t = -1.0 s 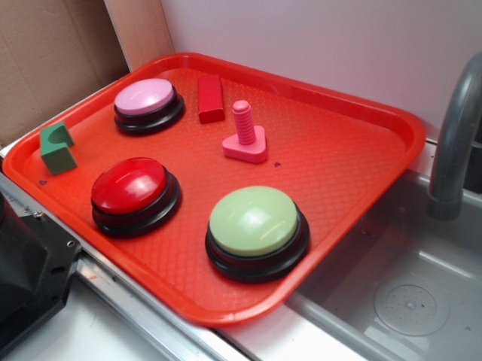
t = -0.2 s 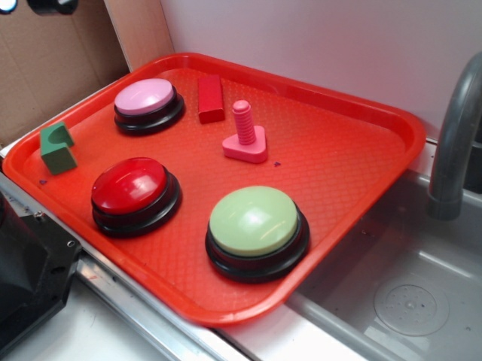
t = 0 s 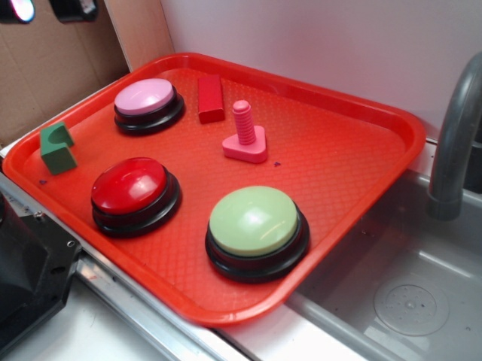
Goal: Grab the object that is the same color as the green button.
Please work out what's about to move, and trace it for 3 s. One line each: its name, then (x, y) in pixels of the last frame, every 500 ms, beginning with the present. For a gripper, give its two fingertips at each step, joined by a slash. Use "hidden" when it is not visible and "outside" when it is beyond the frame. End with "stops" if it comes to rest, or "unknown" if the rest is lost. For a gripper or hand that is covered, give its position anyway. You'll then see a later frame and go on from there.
green arch block: (58, 148) (58, 148) (58, 148) (60, 149) (63, 151) (64, 112) (100, 55)
robot's right gripper: (30, 27)/(81, 27) (9, 83)/(63, 71) (19, 132)/(71, 122) (41, 152)/(80, 146) (59, 159)/(83, 156) (64, 114)/(86, 114) (107, 63)/(127, 67)

